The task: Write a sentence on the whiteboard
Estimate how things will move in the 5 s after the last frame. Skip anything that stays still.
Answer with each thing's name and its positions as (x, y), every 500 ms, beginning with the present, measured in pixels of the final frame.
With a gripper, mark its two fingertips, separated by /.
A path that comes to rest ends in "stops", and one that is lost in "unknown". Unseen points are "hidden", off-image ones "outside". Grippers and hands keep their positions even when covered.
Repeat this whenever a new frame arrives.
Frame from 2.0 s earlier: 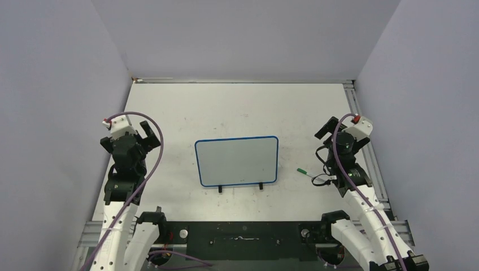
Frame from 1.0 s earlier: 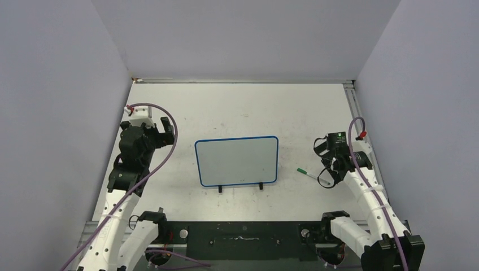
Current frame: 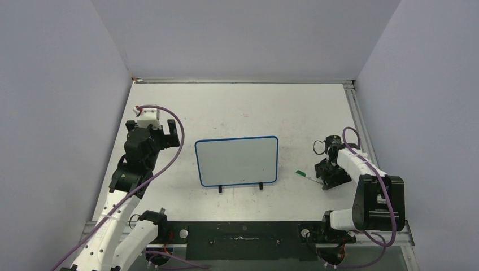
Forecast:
white marker pen: (311, 178) (313, 181) (305, 165) (271, 142) (238, 121) (237, 120) (239, 129) (243, 146) (246, 158) stops
green marker cap: (301, 173) (302, 185) (297, 172) (265, 154) (235, 137) (233, 137) (233, 144) (234, 157) (235, 166) (234, 164) (234, 162)
robot's left gripper: (148, 128)/(175, 127) (148, 128)/(174, 127) (147, 128)/(174, 128) (180, 108)/(204, 116) (232, 131)/(246, 141) (236, 137)/(240, 140) (236, 144)/(238, 146) (232, 166)/(234, 169) (234, 172)/(235, 176) stops
robot's right gripper: (319, 178)/(324, 189) (319, 177)/(320, 179) (311, 157)/(313, 159) (310, 106)/(312, 107) (238, 113)/(240, 112) (237, 109)/(239, 107) (236, 115)/(239, 112) (246, 129)/(257, 118) (247, 162)/(253, 154) (247, 161)/(250, 157) (248, 161)/(249, 160)

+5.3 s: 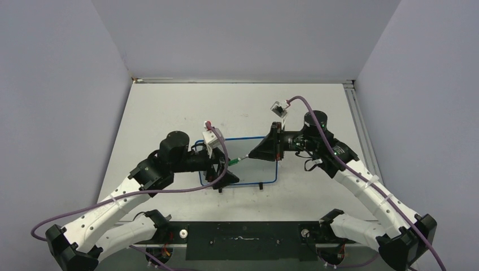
white marker pen: (245, 156) (244, 131) (243, 127) (241, 128) (240, 127) (240, 126) (246, 124) (251, 126) (255, 131) (254, 134) (253, 135)
green marker cap: (234, 161) (230, 131) (228, 125) (226, 128) (225, 125) (225, 124) (205, 115) hidden hidden hidden (178, 176)
robot's left gripper: (230, 160)/(239, 178) (223, 127)/(230, 137) (224, 120)/(226, 123) (225, 118)/(226, 119) (227, 118)/(227, 118) (227, 117)/(227, 117) (207, 109)/(207, 109) (175, 114)/(177, 113) (172, 167)/(175, 165) (171, 174)/(177, 169) (167, 166)/(177, 159)
robot's right gripper: (249, 155)/(250, 153) (253, 129)/(254, 126) (248, 128)/(248, 126) (246, 130)/(246, 127) (245, 128)/(246, 126) (245, 127)/(245, 124) (251, 125)/(252, 123) (258, 126)/(260, 124) (259, 133)/(260, 130) (258, 136)/(260, 133) (257, 137)/(259, 135)

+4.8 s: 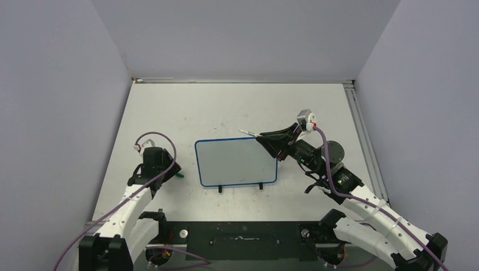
blue-framed whiteboard: (237, 161) (237, 161) (237, 161) (237, 161) (237, 161) (239, 160) (242, 159) (251, 156) stops
robot's left gripper: (168, 173)/(178, 166) (182, 165)/(193, 161) (200, 180)/(211, 178) (210, 188)/(219, 187) (217, 185)/(226, 185) (219, 186)/(224, 186) (221, 185)/(224, 185) (233, 181)/(237, 181) (236, 180)/(245, 181) (228, 176)/(241, 177) (205, 135)/(220, 138)

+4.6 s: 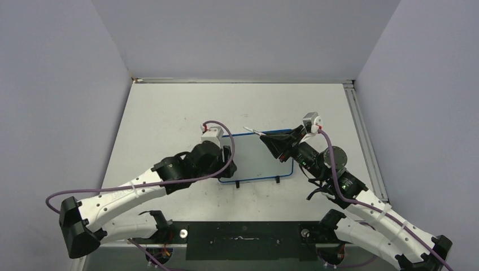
white marker pen: (260, 133) (256, 144) (247, 149) (239, 152) (237, 151) (236, 150) (234, 149) (234, 152) stops
robot's left gripper: (222, 166)/(235, 167) (206, 133)/(220, 138) (213, 135)/(220, 141) (217, 138)/(220, 141) stops
robot's right gripper: (261, 136)/(264, 133) (261, 142)/(264, 140) (245, 153)/(247, 151) (238, 153)/(241, 151) (237, 152)/(240, 150) (236, 151)/(238, 149) (235, 149)/(237, 147) (235, 152)/(237, 150) (235, 154)/(237, 152) stops

